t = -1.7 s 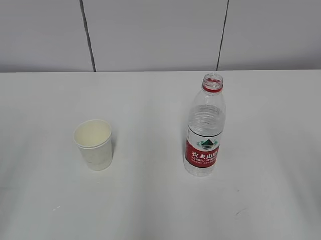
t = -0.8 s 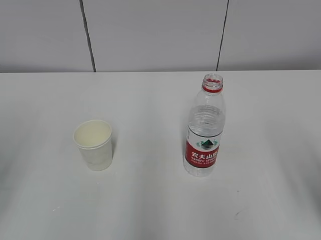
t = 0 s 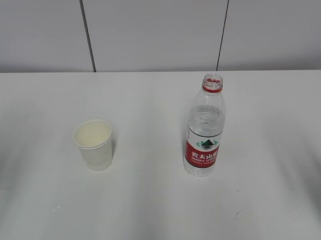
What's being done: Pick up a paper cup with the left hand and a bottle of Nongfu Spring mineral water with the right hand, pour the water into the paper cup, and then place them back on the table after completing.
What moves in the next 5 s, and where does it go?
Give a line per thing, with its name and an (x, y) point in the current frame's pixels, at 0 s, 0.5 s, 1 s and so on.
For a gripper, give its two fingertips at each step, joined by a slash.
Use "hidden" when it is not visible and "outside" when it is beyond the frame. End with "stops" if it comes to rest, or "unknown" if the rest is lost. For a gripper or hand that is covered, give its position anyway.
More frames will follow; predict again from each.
robot's left gripper: outside outside outside outside (15, 112)/(38, 119) (29, 114)/(51, 124) (55, 126)/(79, 139) (75, 152)/(95, 164) (81, 152)/(100, 163) (88, 146)/(107, 156) (96, 151)/(109, 160)
robot's right gripper: outside outside (316, 112)/outside (298, 114)/outside (264, 131)/(291, 116) (237, 148)/(258, 133) (225, 149)/(244, 132) (221, 149)/(239, 131) stops

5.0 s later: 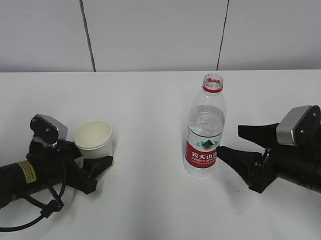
white paper cup: (94, 145) (96, 144) (96, 142) (96, 141) (97, 141) (98, 140) (103, 137) (107, 133) (118, 132) (135, 134) (148, 138)
clear water bottle with red label: (205, 128) (205, 128) (205, 128) (205, 128) (202, 129) (199, 130) (197, 113) (194, 97) (191, 83) (187, 73) (184, 67)
robot's left gripper: (96, 151)/(109, 160) (98, 150)/(110, 159) (98, 147)/(110, 156) (98, 147)/(110, 157) (98, 147)/(110, 157) (101, 145)/(113, 154) (108, 138)/(118, 147) (111, 144)/(121, 153) (122, 131)/(131, 142) (150, 132)/(159, 145) (150, 146)/(160, 159)
robot's right gripper: (220, 151)/(237, 133) (217, 160)/(232, 139) (209, 160)/(224, 138) (200, 159)/(212, 137) (185, 156)/(198, 137) (187, 153)/(197, 138) (188, 132)/(198, 117) (184, 117)/(193, 101) (183, 104)/(192, 87) (177, 88)/(183, 68) (182, 88)/(185, 66)

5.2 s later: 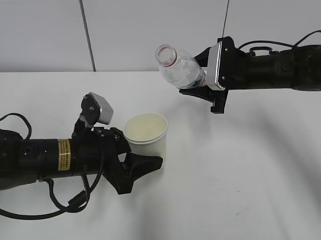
clear water bottle with red label: (184, 70) (183, 74) (177, 72) (177, 76) (178, 78) stops
robot's left gripper: (148, 149)/(158, 161) (146, 152)/(155, 164) (148, 155)/(158, 168) (147, 150)/(157, 162) (149, 152)/(159, 165) stops
robot's right gripper: (183, 89)/(185, 67) (184, 89)/(185, 67) (181, 83)/(181, 61) (183, 83)/(181, 61) (184, 83)/(180, 61) (184, 82)/(180, 61) (184, 77)/(179, 56) (182, 78)/(176, 57) stops

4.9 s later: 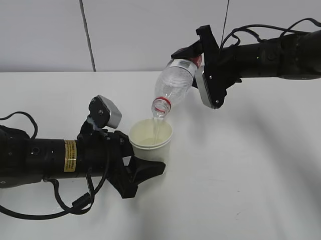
white paper cup: (150, 145) (150, 145) (150, 145) (151, 144) (146, 136) (140, 128) (125, 119) (125, 125) (124, 130) (124, 135) (125, 136)
clear water bottle with red label: (178, 79) (178, 79) (178, 79) (176, 69) (174, 72) (174, 74) (174, 72) (176, 68) (175, 76) (174, 85) (174, 87)
robot's left gripper: (151, 153)/(160, 166) (151, 153)/(160, 166) (151, 153)/(160, 166) (151, 152)/(161, 165) (147, 144)/(157, 158) (138, 133)/(150, 145) (126, 124)/(138, 133) (127, 130)/(139, 138) (127, 138)/(138, 146) (126, 141)/(138, 149) (126, 142)/(138, 150)
robot's right gripper: (182, 77)/(176, 57) (182, 75)/(176, 55) (182, 75)/(175, 55) (180, 76)/(177, 54) (175, 82)/(181, 64) (171, 97)/(178, 82) (166, 93)/(176, 81) (166, 91)/(177, 80) (165, 99)/(175, 89) (165, 104)/(175, 93) (166, 105)/(176, 95)

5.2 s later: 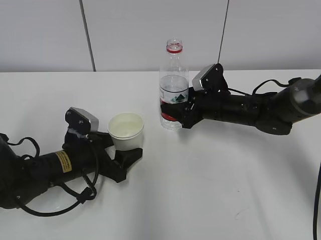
robot's left gripper: (125, 142)/(139, 152) (120, 146)/(136, 158) (109, 146)/(126, 158) (92, 135)/(109, 145) (56, 128)/(76, 133) (26, 123)/(48, 126) (19, 119)/(42, 123) (14, 98)/(38, 103) (3, 105)/(28, 110) (2, 112)/(27, 115) outside/(18, 106)
robot's right gripper: (165, 107)/(176, 95) (164, 109)/(176, 95) (180, 113)/(190, 97) (206, 106)/(215, 92) (232, 90)/(246, 80) (254, 79)/(273, 73) (283, 82)/(305, 80) (305, 74)/outside (301, 88)/outside (301, 65)/outside (293, 53)/(317, 55)

